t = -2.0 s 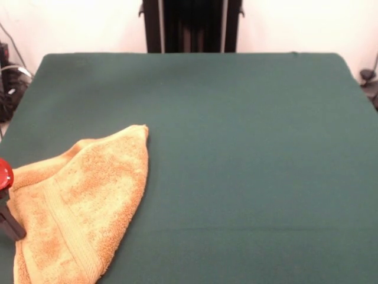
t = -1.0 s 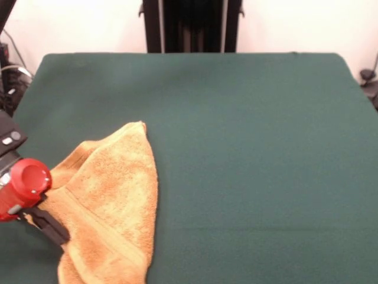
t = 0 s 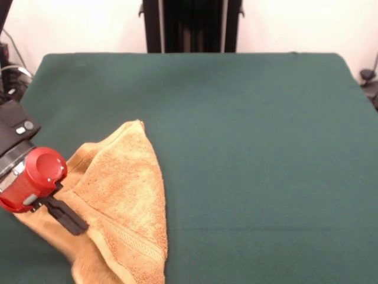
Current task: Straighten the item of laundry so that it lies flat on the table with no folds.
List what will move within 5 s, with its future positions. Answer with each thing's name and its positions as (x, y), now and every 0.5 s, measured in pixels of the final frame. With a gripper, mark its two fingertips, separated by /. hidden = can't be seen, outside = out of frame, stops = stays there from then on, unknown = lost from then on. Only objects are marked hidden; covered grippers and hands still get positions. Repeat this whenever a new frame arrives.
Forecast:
black two-finger gripper: (78, 233)/(86, 227) (84, 221)/(92, 214) (103, 226)/(111, 219) (119, 243)/(128, 238) (98, 242)/(108, 237) (18, 248)/(28, 244) (1, 249)/(25, 241) (20, 272)/(43, 267) (39, 248)/(63, 240) (3, 221)/(31, 205) (0, 262)/(17, 251)

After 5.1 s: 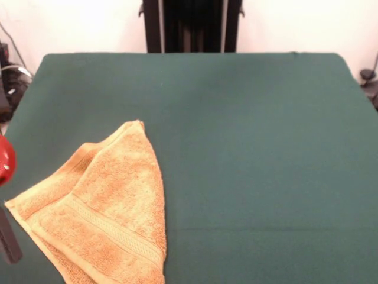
orange towel: (100, 214) (100, 214) (100, 214) (100, 214) (100, 214) (100, 214) (97, 208) (92, 201) (87, 197) stops
black two-finger gripper: (0, 270)/(15, 260) (36, 283)/(66, 283) (79, 283)/(115, 283) (99, 283)/(136, 283) (119, 283)/(154, 283) (131, 283)/(161, 283) (113, 283)/(140, 279) (71, 262)/(90, 258) (47, 240)/(63, 237) (49, 243)/(66, 239) (52, 248)/(60, 246)

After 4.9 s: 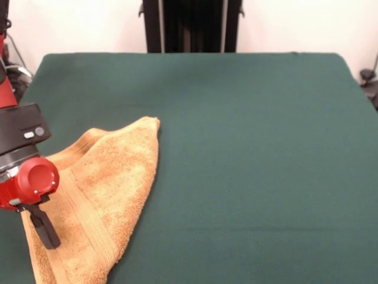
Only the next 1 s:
black two-finger gripper: (50, 247)/(57, 245) (57, 250)/(65, 248) (48, 251)/(55, 246)

